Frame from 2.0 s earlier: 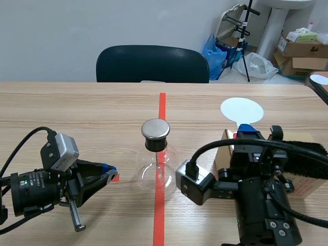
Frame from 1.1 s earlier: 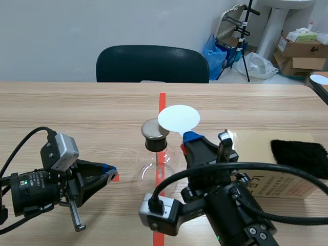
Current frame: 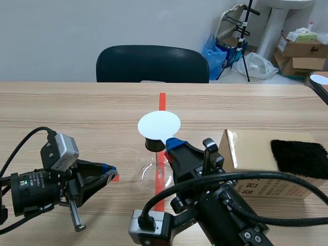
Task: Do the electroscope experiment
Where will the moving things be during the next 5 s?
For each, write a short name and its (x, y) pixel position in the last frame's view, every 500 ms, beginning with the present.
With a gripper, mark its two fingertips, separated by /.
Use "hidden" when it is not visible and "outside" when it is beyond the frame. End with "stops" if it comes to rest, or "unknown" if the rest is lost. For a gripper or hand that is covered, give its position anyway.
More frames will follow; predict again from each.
white paddle with red tape: (162, 130) (162, 130) (190, 124) (217, 118) (231, 115) stops
robot's right gripper: (172, 149)/(172, 148) (172, 149)/(172, 148) (191, 141)/(191, 140) (223, 134)/(224, 134) (231, 134)/(232, 133) stops

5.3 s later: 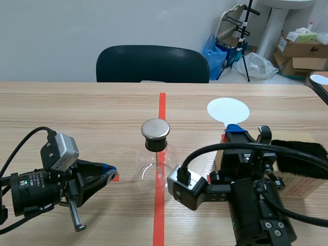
white paddle with red tape: (230, 116) (230, 116) (246, 122) (255, 128) (256, 143) (255, 152) (254, 156) (254, 161) stops
robot's left gripper: (116, 172)/(116, 172) (116, 172)/(116, 172) (116, 172)/(116, 172) (86, 167)/(86, 167) (48, 206)/(48, 206) (49, 194)/(49, 194) (43, 156)/(58, 244) stops
robot's right gripper: (230, 134)/(230, 133) (230, 134)/(231, 133) (246, 140)/(246, 139) (256, 149)/(256, 148) (261, 165)/(262, 164) (258, 165)/(258, 165) (256, 178)/(256, 177) (258, 179)/(258, 179) (251, 191)/(264, 166) (249, 195)/(267, 160) (249, 195)/(267, 160)

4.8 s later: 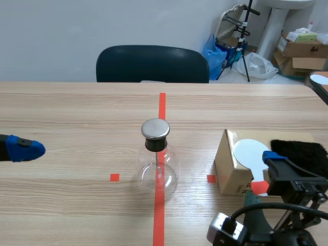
robot's right gripper: (249, 195)/(267, 160) (249, 195)/(267, 160) (250, 195)/(269, 160) (251, 195)/(269, 160) (250, 195)/(269, 160) (250, 195)/(269, 160) (250, 195)/(269, 160) (250, 195)/(269, 160) (250, 197)/(269, 161) (247, 229)/(285, 189) (254, 150)/outside

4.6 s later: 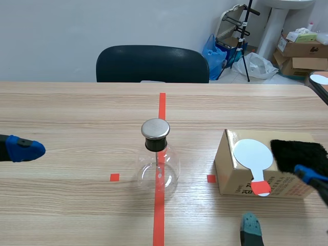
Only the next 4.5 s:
robot's left gripper: (43, 154)/(58, 245) (43, 154)/(58, 245) (36, 143)/(56, 217) (32, 110)/(80, 159) (11, 82)/(70, 116) (10, 81)/(69, 114) (10, 81)/(69, 114) (10, 81)/(69, 114) (11, 84)/(70, 117) (13, 89)/(71, 122)
robot's right gripper: (248, 217)/(299, 177) (246, 139)/(326, 90) (214, 124)/(277, 79) (227, 115)/(290, 78) (245, 127)/(305, 93) (248, 133)/(309, 98) stops

